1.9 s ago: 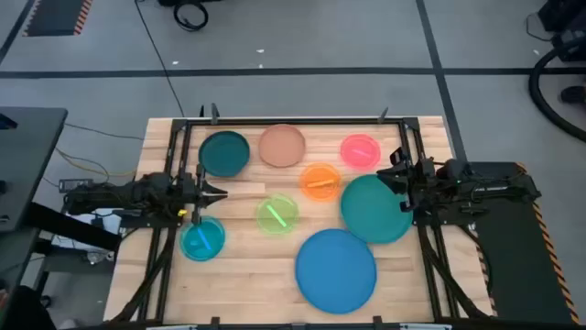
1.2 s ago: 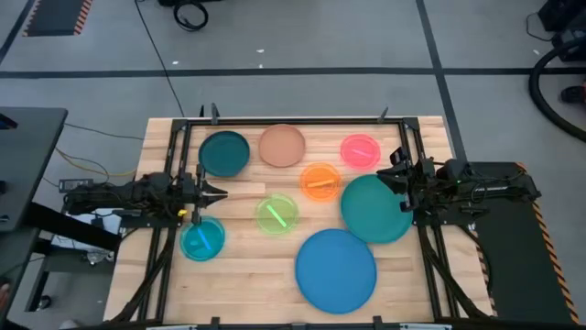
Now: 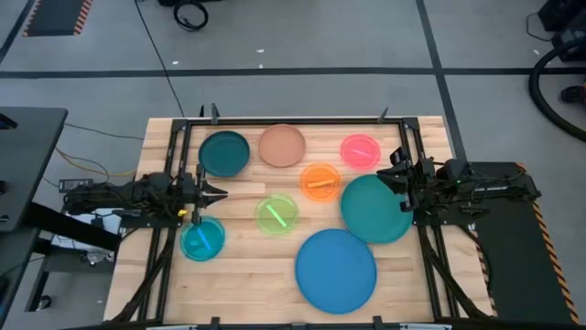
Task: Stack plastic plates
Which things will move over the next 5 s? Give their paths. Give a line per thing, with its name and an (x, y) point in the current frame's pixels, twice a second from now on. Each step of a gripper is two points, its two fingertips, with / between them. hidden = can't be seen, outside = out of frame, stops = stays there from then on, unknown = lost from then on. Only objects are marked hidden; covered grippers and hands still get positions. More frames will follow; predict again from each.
robot's left gripper: (228, 193)/(228, 196) (228, 192)/(227, 195) (224, 184)/(224, 188) (226, 192)/(225, 195) (226, 187)/(226, 192) (227, 186)/(226, 194) (227, 181)/(227, 188) (224, 175)/(225, 183) (234, 186)/(233, 194) (239, 197)/(238, 205) (240, 194)/(240, 203)
robot's right gripper: (377, 175)/(376, 171) (377, 175)/(376, 171) (381, 171)/(380, 167) (384, 178)/(382, 174) (360, 175)/(359, 172) (338, 177)/(339, 175) (327, 182)/(328, 180) (320, 191)/(321, 189) (323, 202)/(324, 200) (349, 226)/(349, 224) (367, 231)/(367, 229)

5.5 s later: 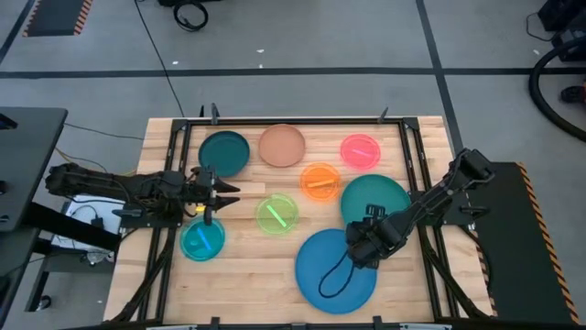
large teal plate: (376, 209) (376, 209) (376, 209) (376, 208) (376, 206) (374, 205) (363, 211) (345, 225) (327, 243) (330, 252) (334, 260)
robot's left gripper: (240, 190)/(240, 198) (240, 190)/(240, 198) (240, 191)/(240, 199) (243, 203)/(242, 211) (246, 203)/(246, 211) (246, 202)/(246, 210) (246, 196)/(247, 204) (246, 194)/(247, 202) (246, 200)/(247, 207) (243, 218)/(242, 225) (239, 229)/(238, 237)
robot's right gripper: (364, 243)/(366, 231) (381, 251)/(381, 241) (386, 248)/(386, 238) (388, 244)/(387, 237) (384, 239)/(384, 237) (384, 236)/(384, 235) (373, 244)/(373, 244) (356, 257)/(356, 256) (343, 279)/(342, 278) (344, 293)/(344, 292) (351, 296)/(350, 295)

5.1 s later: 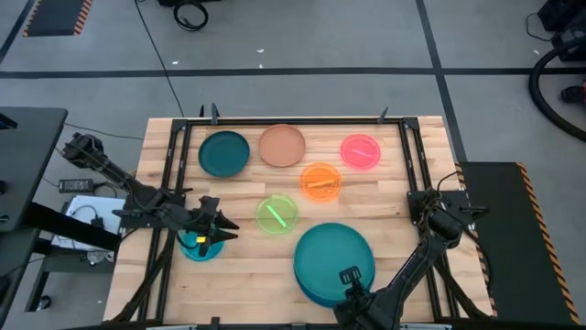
robot's left gripper: (239, 229)/(238, 237) (240, 227)/(239, 235) (240, 224)/(239, 232) (241, 217)/(241, 226) (241, 216)/(241, 225) (242, 208)/(243, 217) (244, 189)/(246, 197) (241, 176)/(244, 183) (240, 169)/(244, 175) (238, 168)/(242, 175) (226, 171)/(229, 177)
robot's right gripper: (353, 296)/(352, 295) (358, 295)/(357, 292) (361, 300)/(357, 291) (355, 298)/(351, 289) (339, 296)/(337, 287) (327, 278)/(324, 271) (317, 238)/(317, 230) (320, 217)/(321, 210) (317, 203)/(318, 196) stops

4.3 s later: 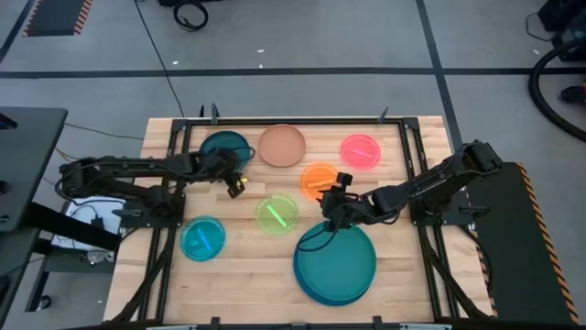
small dark teal plate: (224, 154) (221, 154) (219, 153) (228, 156) (240, 161) (253, 165) (284, 192) (311, 206) (320, 224) (330, 241) (335, 252)
robot's left gripper: (238, 167)/(242, 174) (232, 170)/(236, 176) (225, 174)/(226, 177) (226, 176)/(227, 177) (243, 180)/(243, 181) (256, 191)/(256, 192) (279, 217)/(279, 218) (299, 233)/(299, 233) (308, 243)/(308, 244) (312, 263)/(311, 264) (315, 271)/(314, 272)
robot's right gripper: (317, 198)/(319, 191) (316, 198)/(318, 192) (314, 201)/(315, 195) (314, 203)/(315, 197) (324, 198)/(326, 192) (332, 200)/(334, 195) (349, 197)/(352, 192) (354, 200)/(357, 194) (357, 210)/(360, 205) (367, 207)/(369, 201) (371, 204)/(372, 198)

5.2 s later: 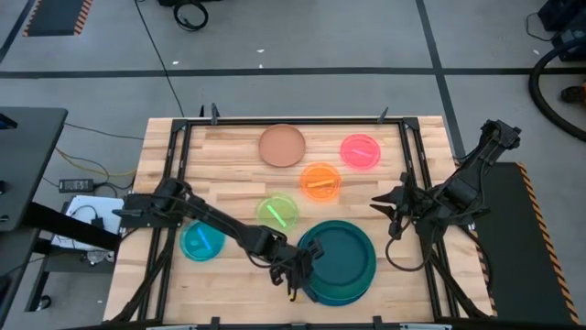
robot's left gripper: (312, 269)/(312, 270) (310, 265)/(306, 268) (307, 254)/(302, 262) (295, 244)/(291, 252) (283, 219)/(282, 228) (278, 185)/(279, 193) (275, 168)/(276, 176) (269, 159)/(270, 167) (272, 158)/(272, 165) (270, 166)/(269, 171) (267, 174)/(267, 175)
robot's right gripper: (370, 205)/(372, 199) (368, 206)/(370, 200) (365, 210)/(366, 204) (345, 209)/(347, 203) (331, 200)/(332, 195) (328, 207)/(328, 201) (325, 222)/(325, 217) (326, 227)/(327, 222) (325, 216)/(326, 211) stops

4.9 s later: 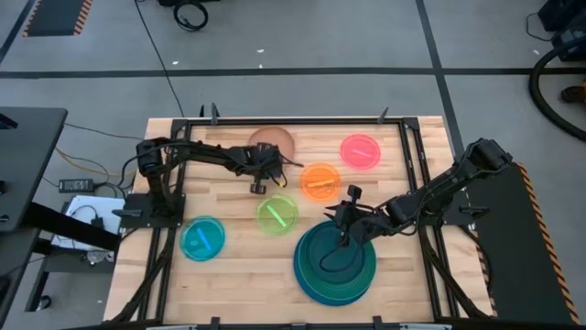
small terracotta plate: (271, 148) (278, 160) (281, 192) (298, 209) (313, 225) (325, 239) (338, 252) stops
robot's left gripper: (268, 172)/(267, 173) (274, 184)/(274, 184) (275, 214)/(274, 215) (286, 236)/(286, 236) (301, 247)/(300, 247) (310, 251)/(309, 252) (312, 260)/(311, 260) (315, 257)/(309, 261) (302, 246)/(298, 254) (273, 236)/(272, 245) (269, 235)/(267, 244)
robot's right gripper: (325, 213)/(326, 208) (335, 205)/(337, 200) (335, 220)/(336, 215) (342, 236)/(342, 228) (359, 250)/(360, 243) (368, 256)/(370, 249) (371, 262)/(373, 255) (371, 261)/(372, 254) (364, 252)/(365, 245) (350, 240)/(350, 232) (345, 240)/(345, 232)

